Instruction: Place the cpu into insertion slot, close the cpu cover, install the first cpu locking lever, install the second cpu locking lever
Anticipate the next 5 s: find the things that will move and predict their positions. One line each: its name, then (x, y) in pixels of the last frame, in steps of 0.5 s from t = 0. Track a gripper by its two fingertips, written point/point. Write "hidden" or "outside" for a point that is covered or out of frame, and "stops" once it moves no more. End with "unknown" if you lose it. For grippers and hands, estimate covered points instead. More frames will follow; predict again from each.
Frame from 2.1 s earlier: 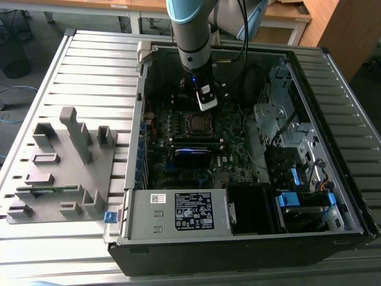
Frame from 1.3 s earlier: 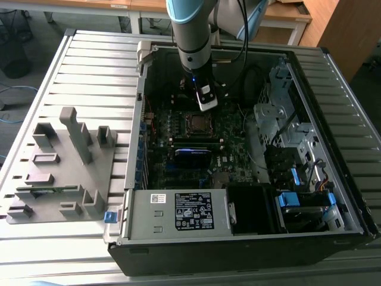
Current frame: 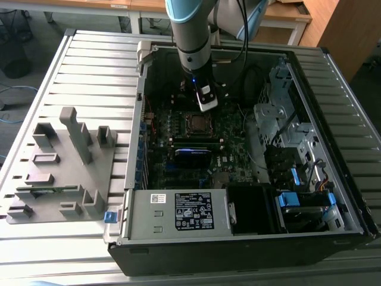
gripper: (198, 116)/(197, 116) (198, 117)/(198, 117) (198, 115)/(198, 115) (198, 112)/(198, 112) (198, 110)/(198, 110) (197, 112)/(197, 112) (197, 113)/(197, 113) (194, 114)/(194, 114) (191, 114)/(191, 114) (191, 114)/(191, 114) (191, 111)/(191, 111)

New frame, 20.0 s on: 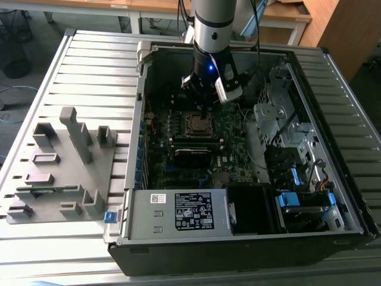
gripper: (196, 121)/(195, 121) (196, 121)/(195, 121) (196, 121)/(195, 121) (196, 122)/(196, 122) (196, 123)/(196, 123) (195, 123)/(195, 123) (194, 124)/(194, 124) (194, 125)/(194, 125) (193, 125)/(193, 125) (191, 126)/(191, 126) (189, 128)/(189, 128)

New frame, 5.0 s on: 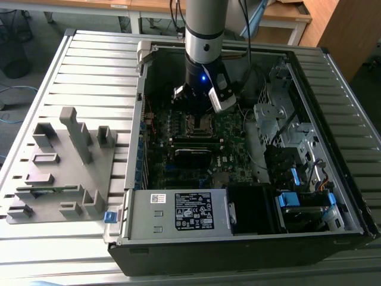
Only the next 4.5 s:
gripper: (189, 128)/(189, 128) (186, 129)/(186, 129) (186, 130)/(185, 130) (185, 131)/(185, 131) (184, 131)/(184, 131) (183, 131)/(183, 131) stops

